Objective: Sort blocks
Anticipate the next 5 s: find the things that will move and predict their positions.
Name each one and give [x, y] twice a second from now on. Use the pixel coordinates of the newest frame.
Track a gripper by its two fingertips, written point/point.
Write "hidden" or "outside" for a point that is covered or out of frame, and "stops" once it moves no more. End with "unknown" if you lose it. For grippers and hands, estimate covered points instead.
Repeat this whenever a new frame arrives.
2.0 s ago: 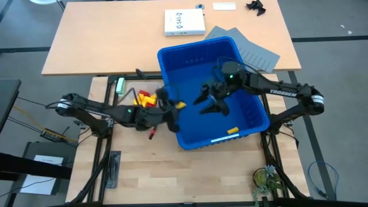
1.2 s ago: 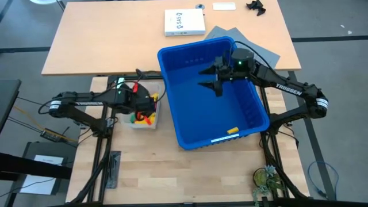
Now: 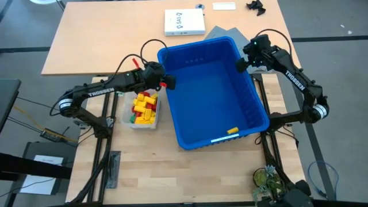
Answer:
blue plastic bin: [212, 92] [212, 92] [212, 90] [205, 76] [199, 64] [197, 62] [195, 60] stops
yellow cylinder block: [233, 131] [233, 131] [231, 131] hidden hidden hidden [202, 68] [199, 60] [197, 51] [194, 43] [199, 43]
robot's left gripper: [162, 76]/[172, 78] [164, 80]/[174, 82] [169, 76]/[174, 76] [161, 54]/[165, 54] [157, 43]/[161, 43] [150, 34]/[156, 35] [151, 26]/[158, 29] [172, 64]/[173, 66] [176, 95]/[176, 95] [162, 99]/[162, 99] [166, 82]/[166, 82]
robot's right gripper: [240, 62]/[250, 57] [237, 71]/[246, 66] [239, 70]/[242, 69] [235, 53]/[238, 52] [229, 44]/[232, 44] [223, 34]/[230, 32] [228, 28]/[236, 23] [229, 50]/[230, 44] [234, 80]/[234, 80] [232, 87]/[232, 86] [216, 74]/[216, 74]

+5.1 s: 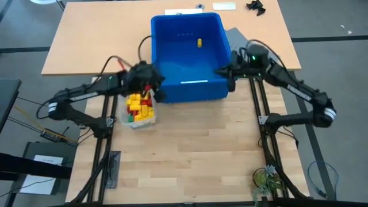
blue plastic bin: [194, 59] [192, 58] [194, 62] [196, 65] [196, 66] [197, 67] [197, 70] [198, 74] [199, 76] [198, 73] [197, 70]
robot's left gripper: [165, 79]/[166, 79] [173, 77]/[176, 85] [179, 88]/[181, 96] [183, 102]/[185, 111] [187, 99]/[189, 108] [179, 85]/[182, 94] [190, 105]/[191, 113] [201, 110]/[201, 119] [199, 107]/[200, 117] [197, 101]/[198, 110] [194, 90]/[195, 100]
robot's right gripper: [214, 71]/[214, 71] [216, 78]/[217, 71] [219, 90]/[219, 83] [225, 105]/[225, 99] [224, 108]/[223, 101] [210, 73]/[213, 66] [208, 60]/[213, 55] [208, 58]/[214, 53] [214, 57]/[219, 51] [219, 59]/[221, 52] [216, 63]/[216, 56]

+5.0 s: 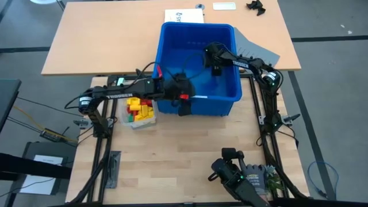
blue plastic bin: [197, 70] [197, 71] [197, 71] [198, 75] [199, 76] [199, 78] stops
yellow cylinder block: hidden hidden [204, 51] hidden hidden hidden [205, 56] [203, 73] [201, 91] [199, 105] hidden
robot's left gripper: [194, 90]/[195, 100] [190, 78]/[193, 88] [188, 95]/[190, 104] [198, 104]/[199, 112] [200, 107]/[201, 116] [201, 105]/[201, 114] [192, 89]/[194, 99] [194, 89]/[194, 101] [202, 100]/[201, 111] [201, 101]/[201, 107] [159, 91]/[162, 97]
robot's right gripper: [216, 63]/[216, 56] [214, 63]/[215, 56] [209, 60]/[213, 54] [202, 57]/[208, 55] [210, 62]/[216, 60] [210, 65]/[213, 63] [202, 57]/[205, 55] [206, 91]/[204, 88] [201, 109]/[199, 106] [200, 107]/[197, 103] [204, 82]/[205, 68]

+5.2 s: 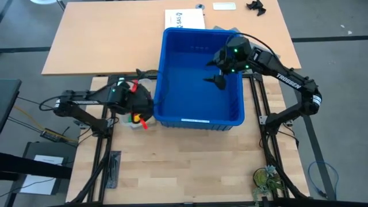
blue plastic bin: [200, 79] [200, 79] [200, 79] [200, 78] [200, 77] [198, 70] [196, 62] [194, 53] stops
robot's left gripper: [139, 96]/[143, 100] [132, 96]/[141, 106] [157, 96]/[159, 103] [177, 119]/[178, 124] [182, 114]/[183, 122] [181, 100]/[183, 107] [178, 78]/[180, 85] [181, 82]/[184, 89] [176, 105]/[177, 109] [154, 103]/[154, 104] [151, 115]/[151, 116]
robot's right gripper: [203, 79]/[206, 65] [204, 81]/[206, 67] [207, 84]/[210, 71] [216, 125]/[213, 111] [220, 123]/[219, 109] [218, 107]/[218, 94] [214, 84]/[216, 72] [218, 83]/[222, 70] [227, 98]/[228, 87] [227, 98]/[228, 87] [223, 101]/[222, 94]

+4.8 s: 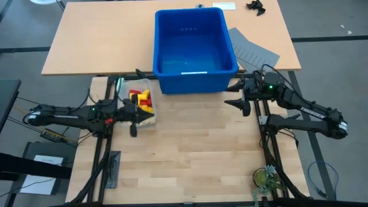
robot's left gripper: [155, 113]/[155, 113] [149, 116]/[149, 116] [144, 115]/[144, 116] [140, 115]/[140, 115] [140, 113]/[140, 114] [140, 113]/[140, 114] [142, 115]/[142, 116] stops
robot's right gripper: [225, 101]/[224, 90] [224, 98]/[224, 96] [226, 98]/[226, 98] [230, 102]/[230, 102] [232, 101]/[232, 101] [232, 102]/[232, 102] [230, 108]/[230, 108] stops

